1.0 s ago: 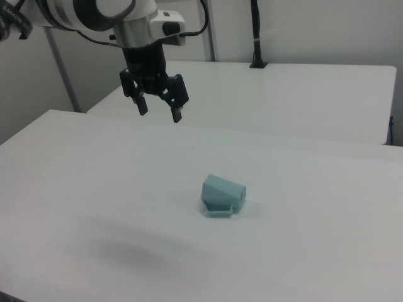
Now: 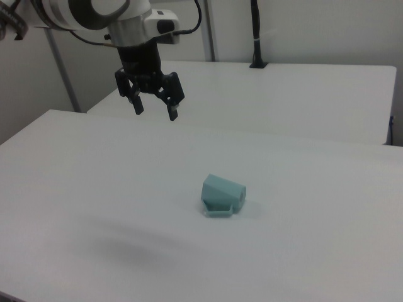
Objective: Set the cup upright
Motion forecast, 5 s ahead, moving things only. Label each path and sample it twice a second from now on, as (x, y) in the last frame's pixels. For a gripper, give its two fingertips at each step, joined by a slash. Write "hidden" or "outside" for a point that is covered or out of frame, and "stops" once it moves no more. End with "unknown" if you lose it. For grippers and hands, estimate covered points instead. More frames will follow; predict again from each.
teal hexagonal mug: (223, 195) (223, 195) (223, 195) (223, 195) (223, 195) (223, 195) (223, 195) (224, 195) (219, 188) (210, 176) (199, 165)
gripper: (173, 116)/(142, 111) (162, 115)/(138, 116) (174, 133)/(157, 143) (182, 157)/(169, 173) (199, 167)/(188, 183) (212, 170)/(202, 187) (220, 174)/(210, 191) (224, 181)/(222, 184) (227, 182)/(226, 185) (224, 174)/(223, 176) (204, 155)/(203, 155)

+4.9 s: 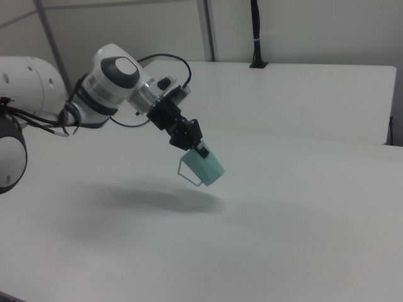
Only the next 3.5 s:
teal hexagonal mug: (202, 165) (171, 170) (149, 175) (149, 179) (149, 183) stops
gripper: (207, 155)/(206, 155) (171, 157)/(170, 157) (158, 179)/(157, 178) (157, 185)/(156, 184) (161, 187)/(156, 184) (164, 181)/(146, 171) (170, 139)/(149, 128) (160, 121)/(129, 114)

